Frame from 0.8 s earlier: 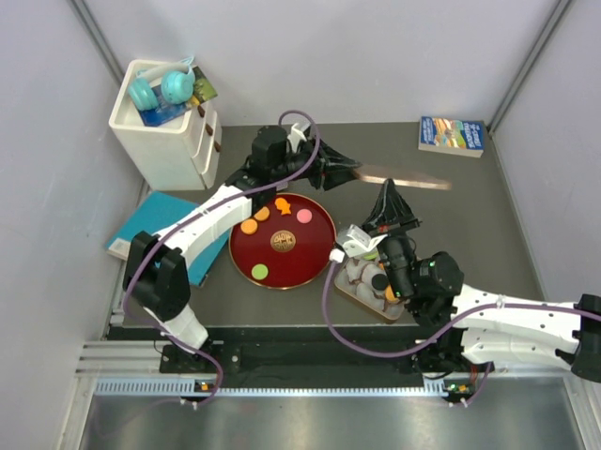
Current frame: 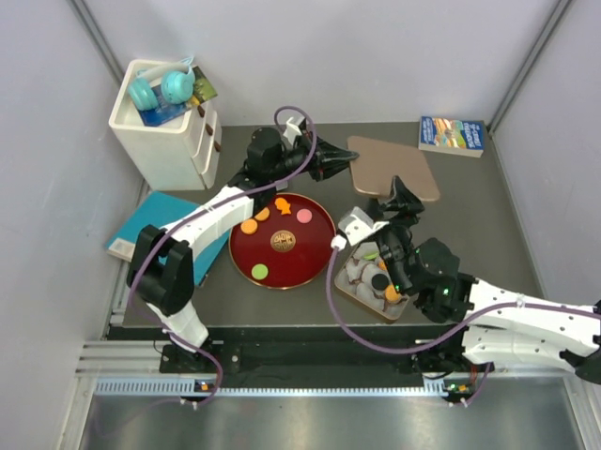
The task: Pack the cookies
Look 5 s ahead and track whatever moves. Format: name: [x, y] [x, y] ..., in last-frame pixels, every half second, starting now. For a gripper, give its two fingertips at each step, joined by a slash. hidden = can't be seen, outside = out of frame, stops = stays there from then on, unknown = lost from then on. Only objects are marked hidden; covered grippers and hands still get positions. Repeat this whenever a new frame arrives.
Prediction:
rose-gold square tin lid: [393, 169] [369, 181] [363, 214] [370, 244] [390, 267] [389, 271] [382, 267] [379, 264] [376, 261] [369, 259] [367, 261]
square tin of cookies: [380, 278] [380, 278] [380, 278] [380, 278] [380, 278] [380, 278] [375, 274] [372, 271] [371, 268] stops
robot's left gripper: [358, 159]/[358, 158] [345, 160]/[345, 158] [345, 184]/[345, 183] [355, 225]/[356, 225] [376, 241]/[376, 240] [376, 244]/[376, 243] [368, 240]/[369, 239] [366, 237]/[366, 237] [362, 233]/[362, 232] [355, 235]/[356, 228] [351, 229]/[358, 218]
robot's right gripper: [374, 192]/[394, 176] [403, 198]/[437, 182] [423, 209]/[451, 205] [433, 211]/[457, 216] [429, 216]/[454, 221] [426, 219]/[451, 225] [411, 237]/[436, 241] [393, 259]/[394, 259] [384, 267]/[384, 267] [374, 261]/[374, 261] [371, 263]/[371, 263]

